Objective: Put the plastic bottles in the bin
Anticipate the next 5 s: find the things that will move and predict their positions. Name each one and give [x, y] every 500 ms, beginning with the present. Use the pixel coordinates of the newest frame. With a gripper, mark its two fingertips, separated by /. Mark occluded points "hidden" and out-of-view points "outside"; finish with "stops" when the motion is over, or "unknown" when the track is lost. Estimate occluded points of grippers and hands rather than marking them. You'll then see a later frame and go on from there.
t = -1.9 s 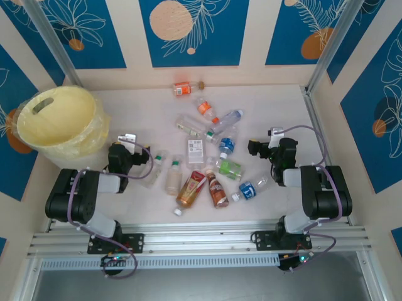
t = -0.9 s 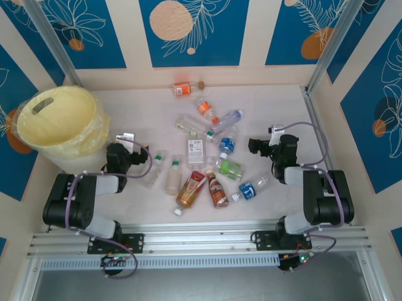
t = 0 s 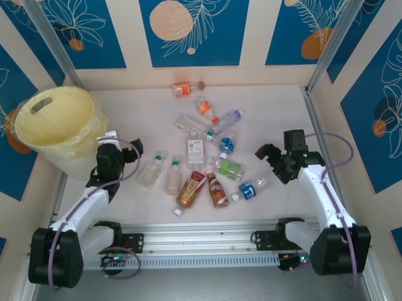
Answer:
clear bottle with blue label: [251, 188] [251, 188] [252, 186] [253, 167] [229, 140] [222, 137] [215, 134] [186, 129] [151, 80] [58, 83] [57, 113]
robot's left gripper: [114, 145]/[135, 138] [145, 137]/[164, 138] [166, 140]/[183, 144] [193, 138]/[206, 145] [222, 138]/[231, 152] [225, 140]/[231, 146] [221, 135]/[228, 141] [185, 126]/[198, 130] [141, 78]/[159, 81] [47, 89]/[66, 83] [52, 122]/[66, 113]
robot's right gripper: [262, 155]/[278, 172] [255, 175]/[269, 194] [257, 178]/[265, 190] [256, 148]/[266, 156] [222, 123]/[231, 128] [214, 125]/[223, 130] [220, 118]/[235, 127] [234, 128]/[249, 138] [230, 124]/[246, 131] [234, 124]/[250, 131] [234, 124]/[250, 132]

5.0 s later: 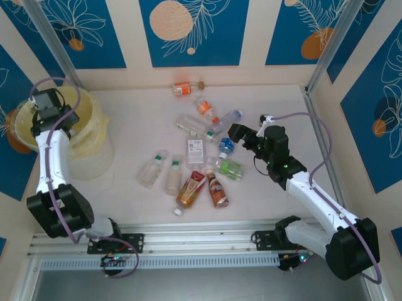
clear bottle with green label: [227, 168] [227, 168] [227, 168] [227, 168] [227, 168] [227, 168] [227, 168] [227, 169] [229, 168] [213, 148] [204, 144]
robot's left gripper: [52, 122]/[66, 113] [65, 137]/[79, 128] [63, 138]/[81, 126] [59, 125]/[81, 111] [72, 93]/[98, 85] [139, 103]/[157, 106] [150, 118]/[167, 119] [149, 117]/[167, 118] [149, 119]/[167, 120] [178, 123]/[189, 121] [189, 123]/[199, 122]
robot's right gripper: [234, 124]/[250, 132] [231, 125]/[248, 133] [230, 126]/[247, 134] [232, 128]/[249, 136] [233, 133]/[251, 141] [224, 164]/[242, 155] [230, 175]/[243, 160] [232, 179]/[240, 166] [235, 176]/[240, 167] [216, 158]/[223, 149] [202, 155]/[209, 147]

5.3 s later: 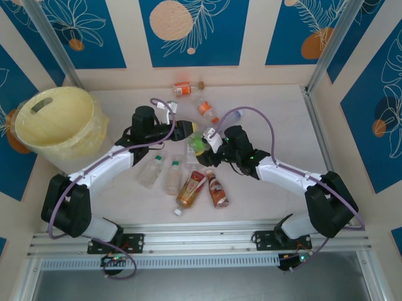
clear bottle with green label: [198, 142] [195, 140] [193, 138] [183, 127] [146, 99] [111, 82] hidden hidden hidden hidden hidden
robot's left gripper: [192, 124]/[197, 124] [192, 125]/[195, 124] [187, 121]/[192, 121] [177, 115]/[182, 115] [134, 82]/[142, 82] [63, 77]/[71, 73] [40, 105]/[47, 99] [66, 121]/[70, 115] [64, 122]/[74, 109] [65, 125]/[78, 110] [66, 95]/[92, 82]
robot's right gripper: [197, 152]/[203, 144] [194, 154]/[203, 144] [202, 151]/[216, 135] [227, 130]/[248, 127] [236, 129]/[257, 131] [235, 132]/[257, 134] [234, 133]/[255, 135] [233, 131]/[254, 133] stops

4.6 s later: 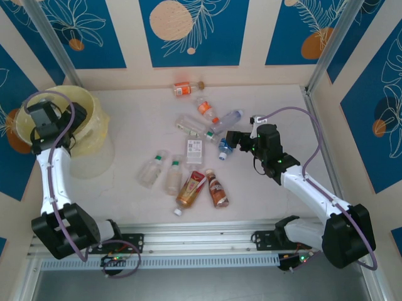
clear square bottle with green neck: [151, 171] [151, 171] [151, 171] [153, 170] [154, 170] [154, 169] [154, 168] [143, 148] [124, 115] [105, 83] hidden
red and gold bottle: [190, 191] [190, 191] [190, 191] [194, 194] [200, 197] stops
brown coffee bottle: [217, 190] [217, 190] [217, 190] [221, 190] [226, 189] [232, 188] [239, 186] [237, 186] [231, 188] [224, 189] [221, 189]
robot's left gripper: [63, 124]/[77, 108] [81, 94]/[108, 85] [137, 113]/[162, 119] [144, 160]/[166, 167] [143, 172]/[163, 177] [148, 171]/[164, 174] [150, 169]/[162, 172] [153, 158]/[165, 160] [147, 122]/[159, 123] [108, 79]/[124, 80] [46, 67]/[65, 63]
robot's right gripper: [232, 130]/[253, 132] [232, 130]/[252, 132] [226, 132]/[245, 132] [226, 135]/[245, 134] [225, 136]/[244, 136] [221, 140]/[240, 138] [221, 143]/[241, 141] [221, 143]/[242, 140] [221, 142]/[242, 140] [221, 141]/[242, 139] [220, 138]/[240, 135]

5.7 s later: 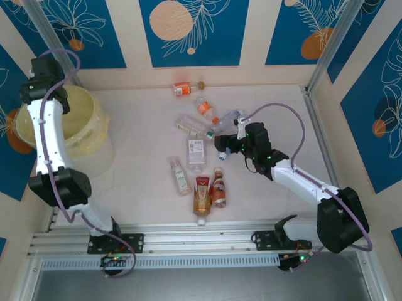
red and gold bottle: [202, 199] [202, 199] [202, 199] [202, 199] [202, 199] [202, 199] [202, 199] [202, 199] [199, 191] [195, 178] [192, 164]
robot's left gripper: [36, 111]/[52, 109] [29, 125]/[44, 123] [37, 133]/[52, 131] [40, 135]/[63, 131] [43, 110]/[72, 101] [100, 99]/[124, 93] [134, 113]/[151, 109] [135, 123]/[152, 118] [135, 123]/[151, 119] [140, 122]/[155, 117] [161, 127]/[173, 127]
robot's right gripper: [219, 135]/[239, 132] [219, 134]/[239, 131] [217, 134]/[238, 130] [217, 135]/[237, 131] [212, 143]/[233, 141] [207, 155]/[227, 156] [196, 170]/[213, 169] [193, 181]/[212, 180] [193, 183]/[210, 181] [189, 169]/[203, 168] [187, 145]/[201, 143]

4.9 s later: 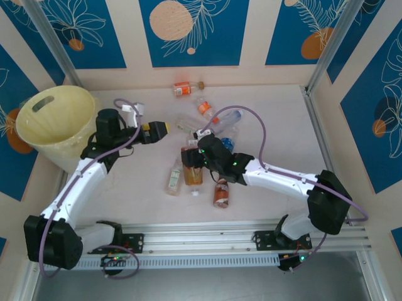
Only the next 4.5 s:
red and gold bottle: [192, 168] [194, 147] [195, 125] [198, 118] [199, 117] [184, 113] [158, 90] [94, 80] [61, 94] [67, 109]
robot's left gripper: [156, 126]/[169, 124] [173, 124]/[185, 129] [187, 126]/[202, 137] [193, 119]/[203, 126] [195, 119]/[205, 127] [178, 118]/[190, 123] [150, 95]/[166, 100] [66, 76]/[86, 73] [52, 104]/[67, 97] [77, 117]/[86, 108]
robot's right gripper: [186, 150]/[199, 148] [195, 118]/[207, 116] [194, 104]/[206, 104] [197, 101]/[209, 102] [211, 102]/[228, 104] [238, 107]/[258, 113] [262, 112]/[280, 123] [262, 112]/[279, 124] stops

